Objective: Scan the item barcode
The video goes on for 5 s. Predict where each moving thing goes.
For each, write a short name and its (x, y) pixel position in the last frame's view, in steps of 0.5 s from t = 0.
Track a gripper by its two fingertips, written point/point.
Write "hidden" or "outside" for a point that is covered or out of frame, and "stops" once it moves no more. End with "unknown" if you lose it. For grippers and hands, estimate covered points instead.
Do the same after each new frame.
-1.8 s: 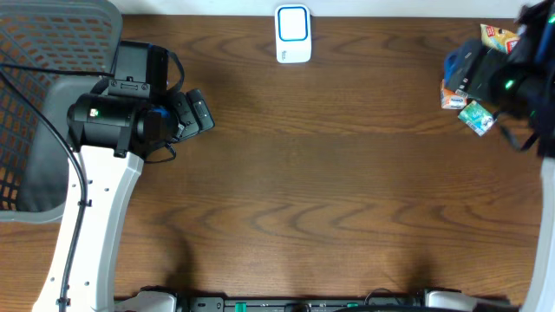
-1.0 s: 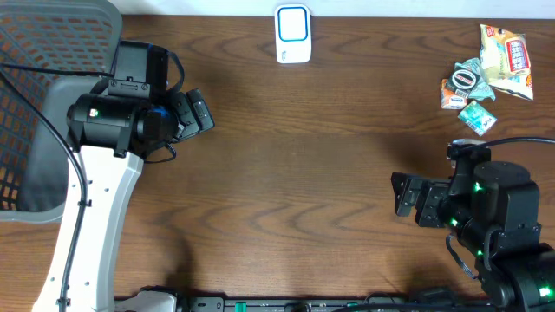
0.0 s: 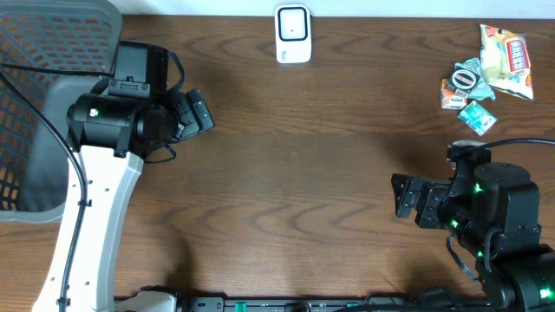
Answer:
robot's right gripper: (394, 176)/(444, 180) (399, 186)/(448, 191) (421, 187)/(472, 193) (402, 190)/(453, 182) (398, 180)/(448, 173) (404, 175)/(454, 171) (408, 176)/(456, 176) (410, 176)/(459, 177) (411, 176)/(460, 177) (406, 176)/(455, 176) (405, 177)/(454, 176)

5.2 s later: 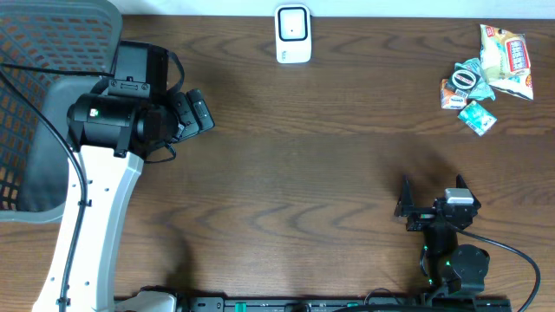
robot's left gripper: (157, 134)/(202, 115) (157, 134)/(202, 115) (157, 135)/(202, 116) (155, 151)/(202, 136) (163, 165)/(209, 163) (162, 189)/(207, 191) (156, 182)/(203, 188) (152, 180)/(200, 186) (156, 173)/(203, 180) (151, 172)/(198, 176) (149, 175)/(195, 178)

